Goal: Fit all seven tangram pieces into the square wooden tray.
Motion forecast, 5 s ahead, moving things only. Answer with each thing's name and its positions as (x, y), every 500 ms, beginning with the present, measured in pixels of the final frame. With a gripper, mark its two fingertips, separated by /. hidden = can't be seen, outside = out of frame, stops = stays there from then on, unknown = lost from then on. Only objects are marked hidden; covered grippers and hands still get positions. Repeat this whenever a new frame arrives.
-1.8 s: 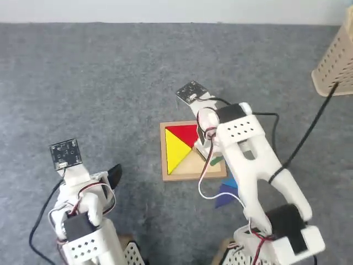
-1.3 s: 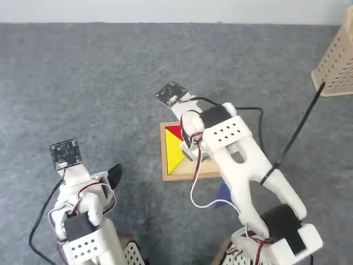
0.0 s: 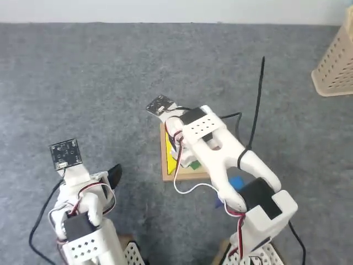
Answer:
right gripper: (187, 163)/(199, 150) (185, 166)/(198, 152) (186, 164)/(199, 150) (186, 163)/(200, 150) (198, 162)/(212, 149) (212, 167)/(226, 154) (222, 178)/(236, 165) (230, 186)/(244, 174) (230, 187)/(242, 175) (232, 186)/(240, 178) (234, 185)/(241, 178)

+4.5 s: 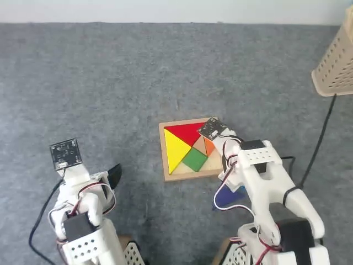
small blue triangle piece: (237, 183) (238, 183) (238, 183) hidden hidden hidden hidden hidden (183, 166) stops
right gripper: (232, 186)/(240, 178) (234, 185)/(241, 178) (234, 185)/(241, 178) (212, 179)/(218, 172) (183, 171)/(186, 162) (180, 172)/(181, 163) (181, 171)/(184, 162) (183, 168)/(186, 159) (189, 158)/(193, 149) (208, 166)/(215, 158) (220, 180)/(226, 171)

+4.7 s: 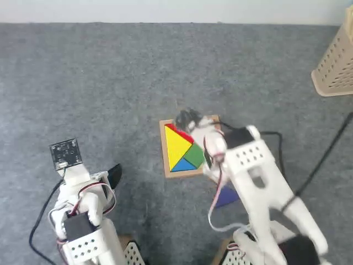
purple triangle piece: (226, 197) (226, 197) (226, 197) (226, 197) (226, 197) (223, 197) hidden (212, 154) (204, 150) (208, 153) (216, 158)
right gripper: (218, 174)/(226, 166) (221, 184)/(226, 174) (224, 195)/(225, 182) (226, 203)/(224, 189) (226, 203)/(224, 194) (224, 199)/(224, 194) (217, 172)/(221, 168) (208, 150)/(214, 148) (201, 143)/(208, 144) (201, 141)/(211, 143) (202, 140)/(216, 141)

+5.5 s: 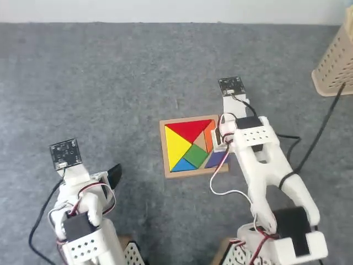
right gripper: (220, 152)/(232, 150) (212, 156)/(221, 154) (210, 157)/(217, 155) (223, 151)/(230, 150) (216, 126)/(222, 125) (217, 119)/(222, 119) (219, 112)/(223, 112) (221, 137)/(225, 136) (222, 172)/(225, 170) (226, 181)/(229, 179) (243, 164)/(245, 162)

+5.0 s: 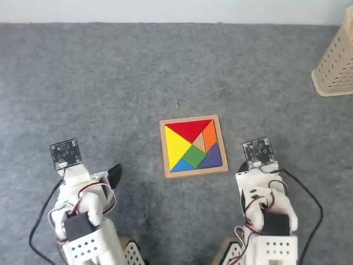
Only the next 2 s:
right gripper: (243, 164)/(245, 162) (242, 169)/(245, 168) (243, 183)/(245, 181) stops

